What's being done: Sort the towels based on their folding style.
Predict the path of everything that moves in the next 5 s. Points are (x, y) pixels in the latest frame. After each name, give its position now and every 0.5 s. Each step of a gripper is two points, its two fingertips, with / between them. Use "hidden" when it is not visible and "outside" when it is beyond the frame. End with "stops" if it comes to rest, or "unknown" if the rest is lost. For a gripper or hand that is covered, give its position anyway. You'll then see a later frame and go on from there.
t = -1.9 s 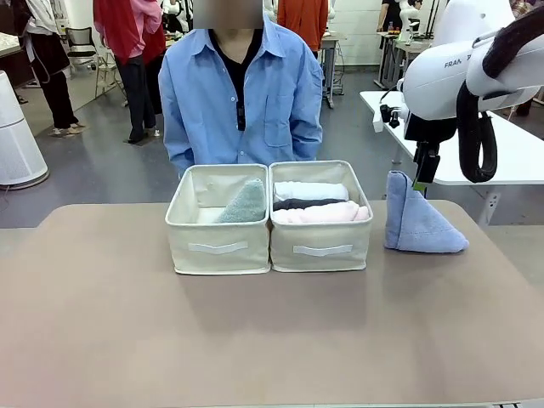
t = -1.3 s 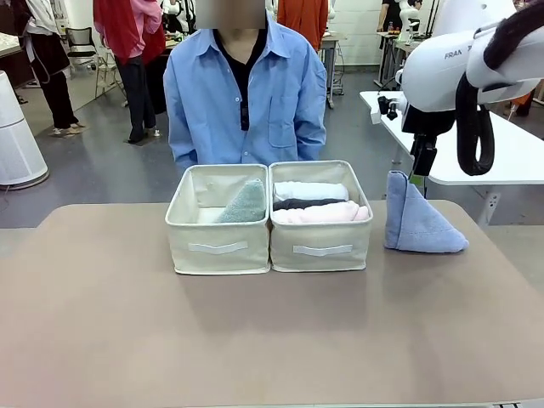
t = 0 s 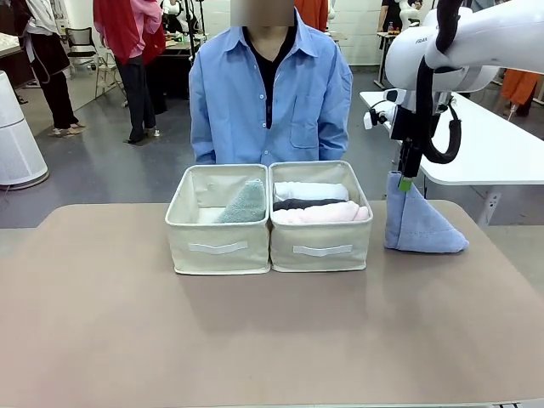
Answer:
blue triangle-folded towel: (419, 220) (420, 215) (422, 211) (423, 206) (447, 143) (446, 116) (404, 118) (315, 130) (227, 141) (229, 146) (223, 149)
robot's right gripper: (403, 176)/(403, 190) (402, 191)/(404, 200) (401, 191)/(404, 199) (411, 181)/(412, 182) (436, 91)/(435, 96) (435, 78)/(434, 84) (360, 65)/(360, 71) (232, 110)/(232, 116) (210, 109)/(210, 115) (211, 113)/(211, 119) (208, 118)/(208, 123)

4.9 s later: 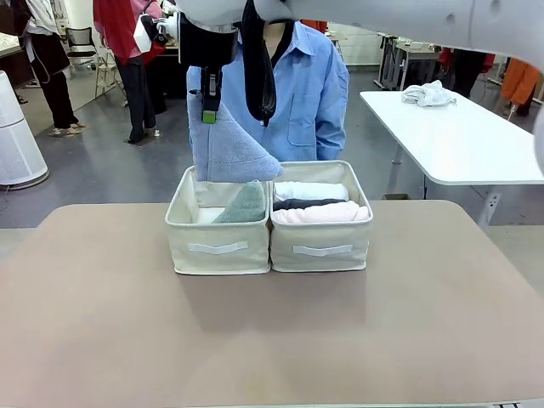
blue triangle-folded towel: (226, 148) (212, 156) (212, 176) (212, 190) (212, 200) (212, 210) (212, 215) (214, 217) (213, 216) (210, 212) (209, 211)
robot's right gripper: (209, 116)/(209, 121) (196, 126)/(195, 131) (198, 148)/(197, 152) (208, 168)/(207, 172) (210, 186)/(208, 189) (205, 189)/(203, 192) (204, 180)/(199, 195) (203, 181)/(200, 195) (203, 176)/(199, 194) (195, 159)/(191, 178) (189, 146)/(186, 166)

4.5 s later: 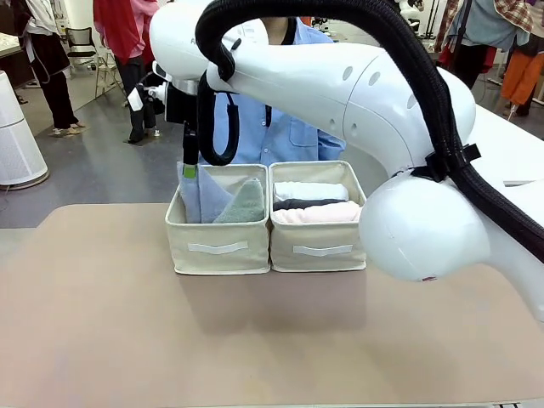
robot's right gripper: (195, 159)/(191, 178) (189, 146)/(186, 166) (237, 90)/(230, 112) (335, 84)/(318, 100) (409, 108)/(385, 126) (407, 105)/(380, 124) (405, 102)/(378, 121) (405, 102)/(379, 121) (405, 102)/(379, 121) (421, 84)/(409, 89) (479, 103)/(488, 103)

